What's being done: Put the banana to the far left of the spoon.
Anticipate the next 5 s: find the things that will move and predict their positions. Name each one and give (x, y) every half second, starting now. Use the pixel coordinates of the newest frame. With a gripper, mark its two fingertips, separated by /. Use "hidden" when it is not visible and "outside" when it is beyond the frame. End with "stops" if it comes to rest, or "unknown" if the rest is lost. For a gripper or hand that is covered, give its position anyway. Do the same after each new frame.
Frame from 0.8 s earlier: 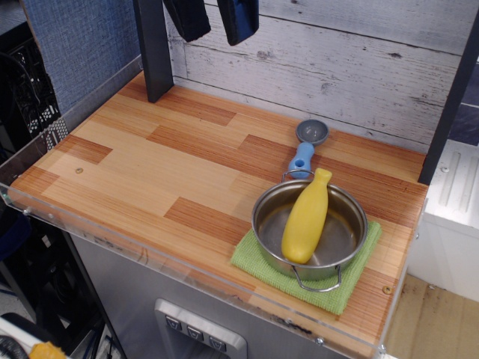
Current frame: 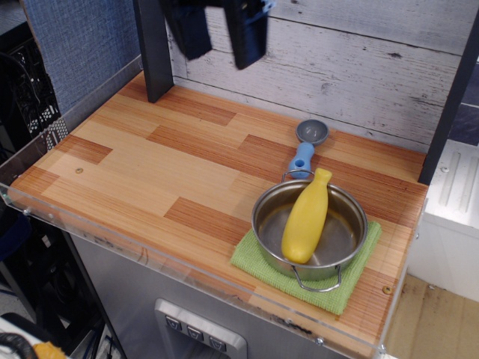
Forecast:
yellow toy banana: (306, 218) (306, 218) (306, 218) (306, 218) (306, 218) (306, 218) (318, 225) (328, 232) (322, 226) (315, 172) (251, 96)
steel pot with two handles: (309, 229) (309, 229) (309, 229) (309, 229) (309, 229) (309, 229) (317, 230) (324, 231) stops
black robot gripper: (198, 55)/(248, 65) (236, 97)/(289, 112) (273, 139)/(330, 159) (302, 177)/(362, 200) (298, 196)/(359, 222) (293, 215)/(355, 243) (297, 224)/(353, 253) (302, 230)/(351, 257) (308, 226)/(348, 249) (303, 171)/(345, 192) (242, 92)/(284, 111)

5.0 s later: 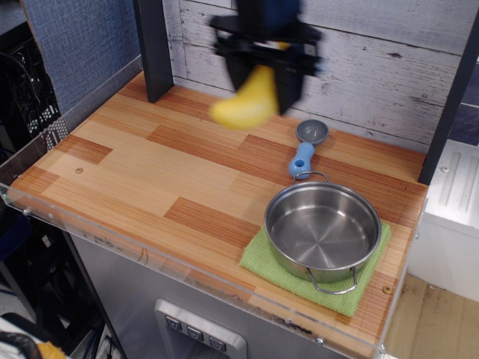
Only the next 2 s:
yellow toy banana: (251, 96) (147, 53) (132, 86) (133, 126) (134, 148)
black robot gripper: (242, 92)/(284, 111) (136, 50)/(179, 66) (122, 85)/(160, 100) (124, 126)/(159, 140) (121, 147)/(160, 161)

